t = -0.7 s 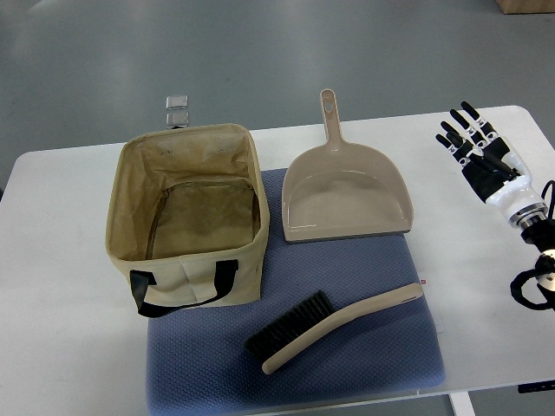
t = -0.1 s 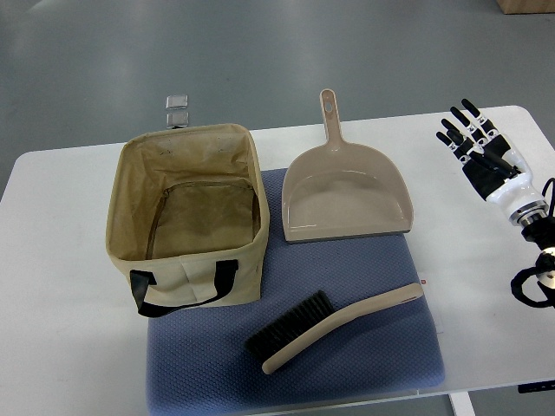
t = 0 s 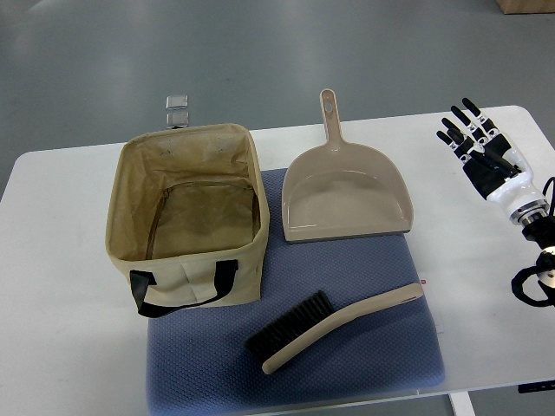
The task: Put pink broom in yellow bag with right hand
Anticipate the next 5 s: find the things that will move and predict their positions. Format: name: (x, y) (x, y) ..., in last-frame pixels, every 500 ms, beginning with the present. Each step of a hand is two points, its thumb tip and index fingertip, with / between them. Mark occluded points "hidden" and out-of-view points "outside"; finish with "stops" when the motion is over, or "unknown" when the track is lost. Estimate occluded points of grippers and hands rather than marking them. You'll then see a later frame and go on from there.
white and black robot hand: (470, 153)/(438, 133) (474, 148)/(441, 128) (478, 143)/(444, 123) (482, 134)/(442, 109) (467, 96)/(449, 74) (430, 126)/(412, 78) (401, 179)/(366, 110) (396, 217)/(352, 147) (402, 242)/(356, 176) (410, 281)/(356, 224) (399, 313)/(342, 271)

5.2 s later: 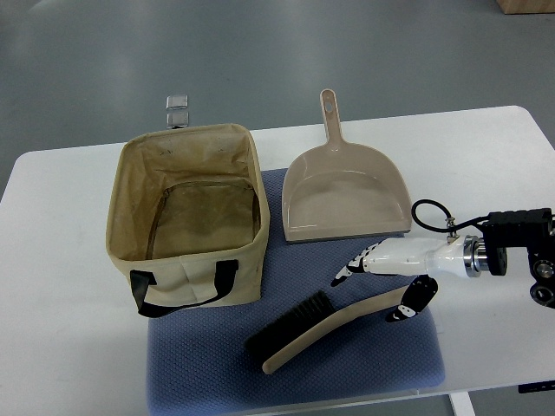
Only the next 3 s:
pink hand broom with black bristles: (328, 327) (326, 316) (356, 241) (372, 112) (274, 105) (199, 182) (186, 208)
white and black robot hand: (387, 319)/(332, 284) (377, 292)/(345, 272) (405, 215)/(387, 204) (425, 97)/(411, 83) (331, 79)/(314, 65) (275, 125)/(239, 73) (322, 84)/(314, 40)

